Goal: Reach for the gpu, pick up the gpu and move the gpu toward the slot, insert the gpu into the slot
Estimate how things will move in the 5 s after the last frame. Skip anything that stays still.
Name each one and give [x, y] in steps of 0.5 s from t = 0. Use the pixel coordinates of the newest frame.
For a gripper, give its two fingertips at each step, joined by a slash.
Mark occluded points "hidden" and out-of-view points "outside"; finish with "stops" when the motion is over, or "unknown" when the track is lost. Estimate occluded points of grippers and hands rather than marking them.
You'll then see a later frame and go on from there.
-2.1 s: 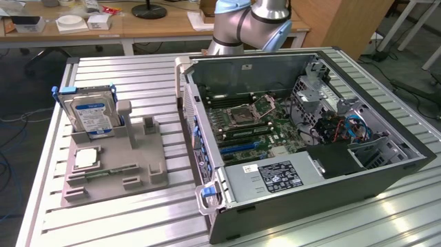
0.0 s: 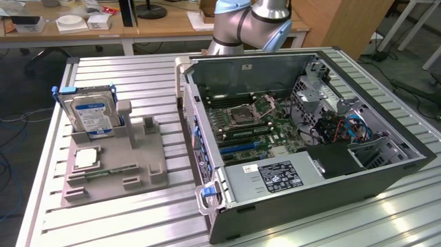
graphics card with black fan: [127, 5] [135, 11] [143, 16] [151, 22] [159, 27] [171, 31] [187, 34] [202, 37] [215, 39] [228, 42] [240, 45]
gripper: outside [135, 2]/[120, 2] [136, 9]/[122, 9] [141, 16]/[127, 16] [159, 22]/[145, 22] [175, 27]/[162, 28] [190, 32]/[177, 33] [204, 37]/[192, 37] [216, 39]/[205, 40] [228, 43]/[217, 44] [240, 48]/[229, 48]

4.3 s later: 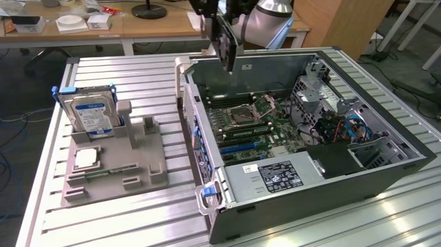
graphics card with black fan: [223, 41] [235, 44] [248, 47] [260, 50] [270, 53] [279, 56] [287, 59] [294, 61] [298, 63] stops
gripper: [223, 42]/[212, 42] [235, 46]/[225, 46] [246, 50]/[237, 51] [258, 52]/[248, 53] [268, 54]/[259, 54] [277, 57]/[268, 57] [286, 60]/[277, 60] [293, 62]/[285, 63] [298, 65]/[290, 66] stops

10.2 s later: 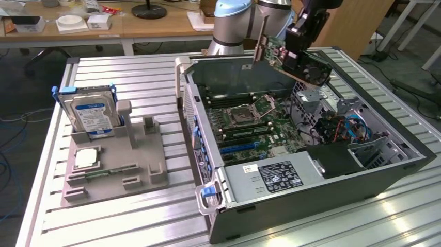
graphics card with black fan: [293, 61] [292, 61] [292, 61] [291, 61] [291, 61] [290, 63] [288, 65] [287, 68] [286, 71] [284, 74] [283, 77]
gripper: [294, 65]/[290, 68] [294, 65]/[290, 69] [293, 65]/[290, 69] [292, 65]/[290, 69] [292, 65]/[290, 70] [291, 66]/[290, 71] [289, 68]/[289, 73] [288, 71]/[289, 76] [286, 74]/[287, 79] [285, 76]/[287, 81] [282, 79]/[285, 84]

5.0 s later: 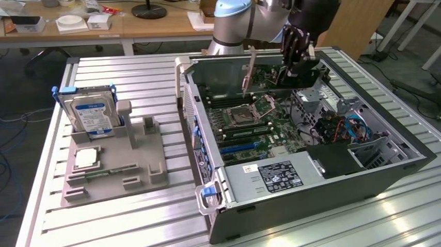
graphics card with black fan: [283, 77] [281, 79] [280, 81] [278, 84] [276, 86] stops
gripper: [282, 79]/[285, 84] [282, 81]/[284, 86] [282, 82]/[284, 87] [279, 85]/[282, 90] [277, 86]/[280, 91] stops

